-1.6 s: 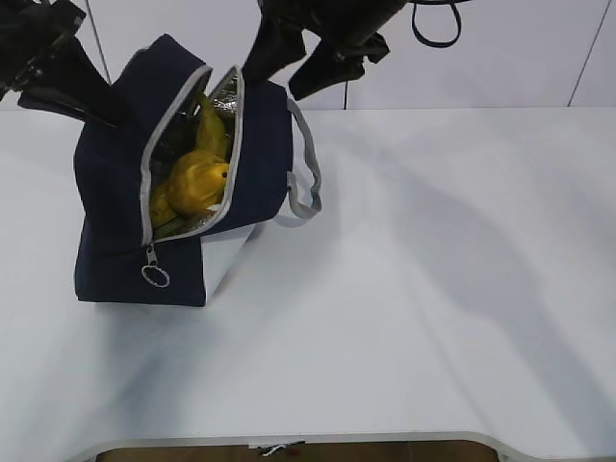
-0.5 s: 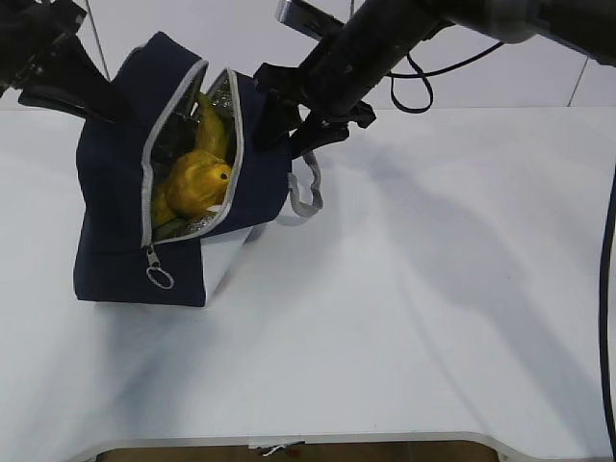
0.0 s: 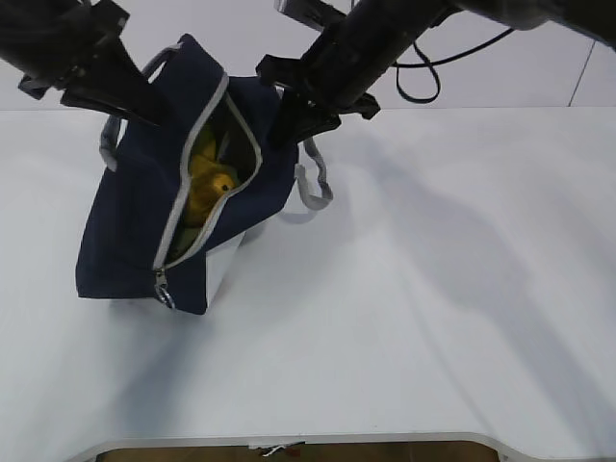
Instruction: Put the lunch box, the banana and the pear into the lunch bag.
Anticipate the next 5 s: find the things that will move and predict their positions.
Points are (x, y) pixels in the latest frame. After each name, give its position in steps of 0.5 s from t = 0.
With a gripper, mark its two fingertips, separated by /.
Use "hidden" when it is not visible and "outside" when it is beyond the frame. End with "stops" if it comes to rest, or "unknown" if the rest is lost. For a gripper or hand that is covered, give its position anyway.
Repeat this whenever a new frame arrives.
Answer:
navy lunch bag: (181, 175) (236, 171) (292, 167) (317, 166) (317, 169) (314, 173) stops
yellow banana: (198, 167) hidden hidden hidden hidden hidden hidden (306, 149) hidden hidden hidden
robot's left gripper: (168, 115)/(169, 114) (248, 65)/(249, 64) (271, 98)/(273, 97) (306, 109)/(307, 108) (308, 117)/(311, 115) (302, 134)/(322, 118) (251, 132)/(273, 113) (212, 120)/(234, 102) (146, 101)/(173, 88) (40, 63)/(72, 65) (25, 59)/(55, 61)
robot's right gripper: (278, 140)/(279, 140) (351, 49)/(352, 49) (370, 100)/(371, 99) (372, 102)/(373, 102) (366, 99)/(367, 99) (346, 94)/(371, 92) (352, 36)/(385, 36) outside outside (410, 20)/(450, 28) (451, 159)/(488, 152)

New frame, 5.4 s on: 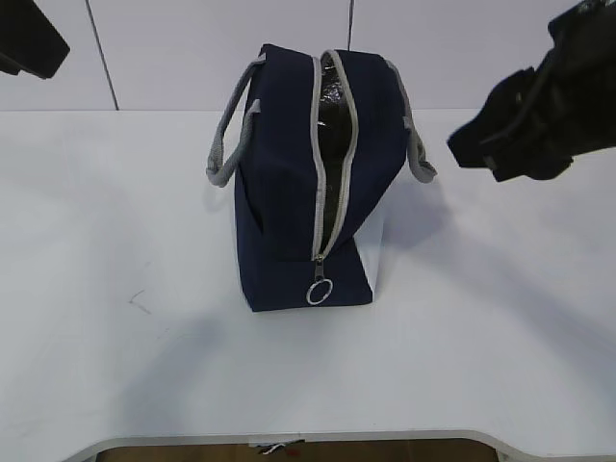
robot's right gripper: (455, 156)/(492, 129) (380, 230)/(413, 197) (356, 295)/(389, 276) (335, 302)/(365, 284) (320, 315)/(349, 294) (313, 309)/(342, 289) (311, 303)/(342, 286) (299, 311)/(336, 289) (278, 303)/(315, 281) (274, 321)/(310, 298) (279, 322)/(311, 302)

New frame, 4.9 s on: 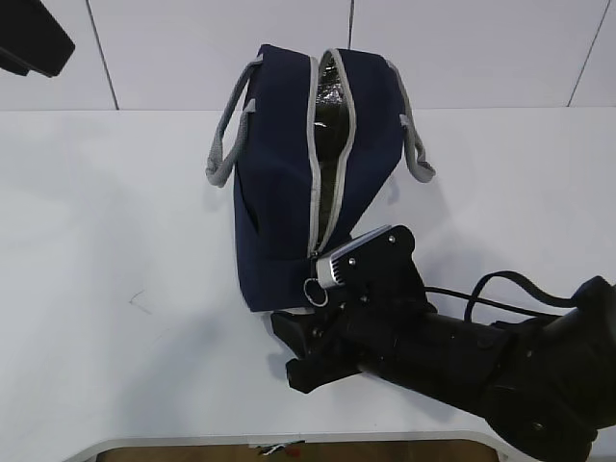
robot's right gripper: (279, 323)/(312, 301) (283, 320)/(308, 304) (287, 315)/(312, 301) (289, 306)/(313, 293) (296, 318)/(320, 306) (294, 313)/(318, 301) (297, 316)/(321, 303) (294, 300)/(316, 290) (297, 301)/(315, 292) (299, 304)/(317, 296) (302, 301)/(320, 293)

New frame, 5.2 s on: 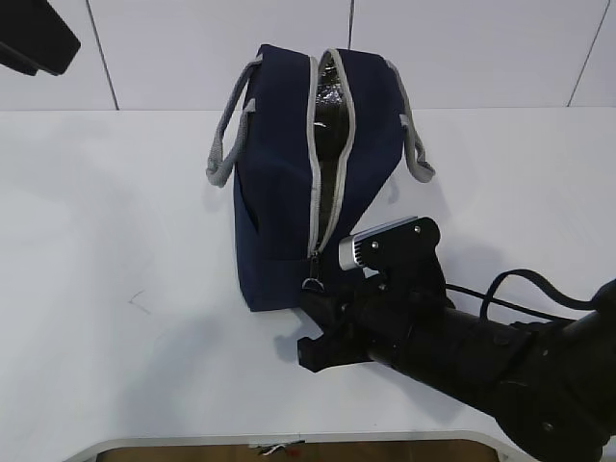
navy lunch bag: (310, 176) (310, 176) (310, 176) (309, 175) (307, 174) (304, 174) (299, 177) (294, 177) (288, 181) (288, 188) (285, 191)
robot's left gripper: (40, 58)/(65, 58) (41, 58)/(65, 57) (41, 58)/(65, 57) (40, 58)/(65, 57) (22, 148)/(47, 154) (78, 225)/(100, 234) (153, 218)/(176, 228) (202, 210)/(225, 225) (218, 217)/(240, 231) (230, 251)/(230, 251) (214, 246)/(214, 246)
robot's right gripper: (306, 300)/(317, 295) (311, 293)/(312, 293) (316, 285)/(317, 284) (327, 255)/(328, 255) (315, 208)/(316, 208) (322, 139)/(324, 139) (313, 126)/(314, 126) (297, 136)/(299, 136) (285, 138)/(286, 138) (283, 138)/(285, 138) (280, 124)/(281, 124)

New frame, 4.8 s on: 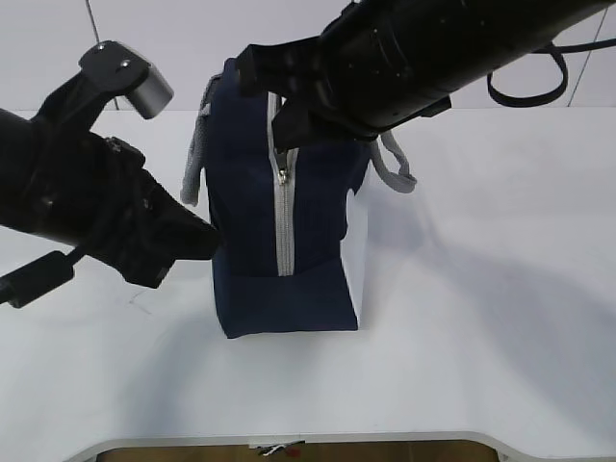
navy lunch bag: (286, 194) (282, 183) (282, 184) (283, 190) (273, 204) (272, 218) (265, 239) (256, 226) (261, 234) (257, 241) (252, 243)
robot's left gripper: (217, 244)/(217, 244) (215, 225)/(229, 237) (216, 200)/(245, 215) (236, 222)/(237, 222) (211, 230)/(212, 231) (196, 232)/(196, 233) (178, 245)/(178, 246) (170, 220)/(170, 221) (172, 212)/(189, 242) (146, 141)/(181, 160) (210, 99)/(246, 110)
robot's right gripper: (282, 135)/(284, 135) (279, 87)/(280, 87) (280, 87)/(281, 88) (290, 88)/(291, 88) (306, 60)/(307, 60) (374, 29)/(375, 29) (367, 72)/(368, 72) (351, 47)/(352, 47) (348, 54)/(349, 54) (343, 66)/(344, 66) (341, 68)/(342, 68)

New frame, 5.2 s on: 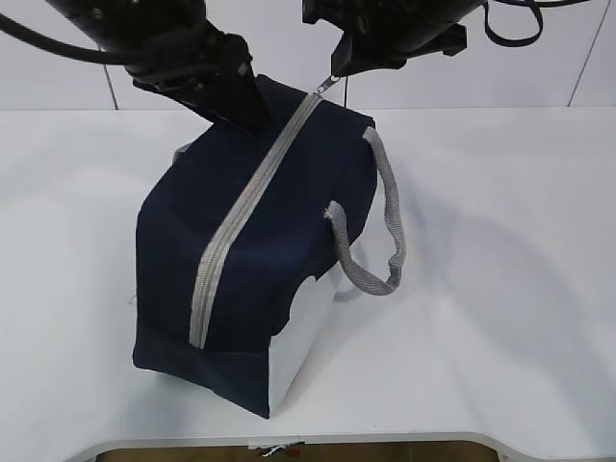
navy lunch bag: (252, 243) (242, 242) (215, 240) (192, 241) (186, 245) (185, 245) (180, 247) (183, 252) (214, 231) (245, 208) (243, 207)
robot's left gripper: (231, 115)/(265, 125) (246, 137)/(248, 138) (220, 131)/(220, 131) (196, 127)/(196, 127) (193, 129)/(193, 130) (193, 130)/(193, 130) (184, 128)/(184, 129) (201, 150)/(201, 151) (255, 111)/(256, 111) (262, 100)/(264, 100) (249, 77)/(275, 92)
robot's right gripper: (341, 68)/(342, 68) (341, 68)/(342, 68) (342, 87)/(343, 87) (334, 135)/(335, 135) (332, 151)/(333, 151) (331, 151)/(332, 151) (316, 123)/(343, 123) (368, 81)/(404, 72) (410, 72)/(448, 56) (415, 60)/(454, 44) (429, 1)/outside

